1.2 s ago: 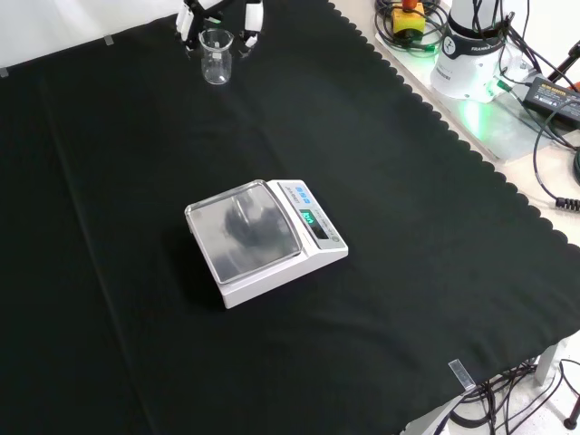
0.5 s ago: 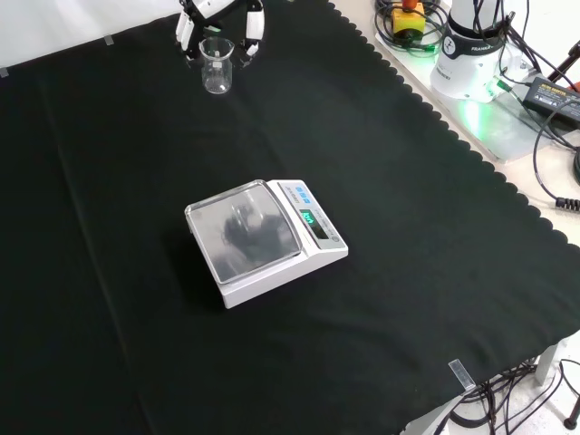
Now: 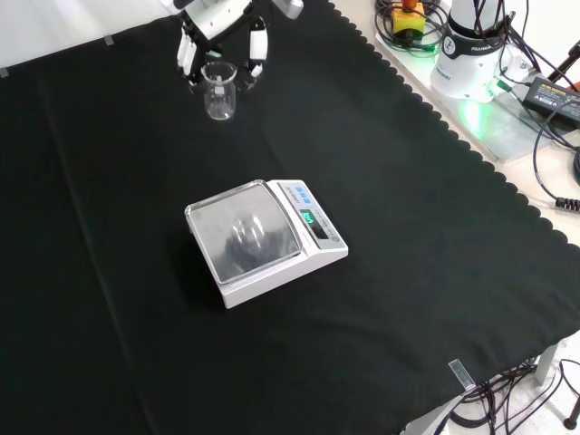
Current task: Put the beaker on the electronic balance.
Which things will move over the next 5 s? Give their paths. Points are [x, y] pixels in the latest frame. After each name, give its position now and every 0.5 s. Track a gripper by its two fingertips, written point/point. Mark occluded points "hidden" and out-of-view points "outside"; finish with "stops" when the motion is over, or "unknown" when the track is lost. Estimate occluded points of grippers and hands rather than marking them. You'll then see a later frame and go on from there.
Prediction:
clear glass beaker: [219, 91] [228, 126] [237, 161] [246, 197] [245, 207] [240, 214] stops
robot gripper: [197, 89]/[246, 85] [207, 126]/[252, 119] [217, 164]/[259, 153] [227, 201]/[266, 187] [226, 212]/[264, 198] [222, 219]/[261, 209] [219, 219]/[259, 212] [217, 218]/[256, 212] [218, 221]/[255, 216] [221, 227]/[256, 222] [211, 224]/[258, 221]

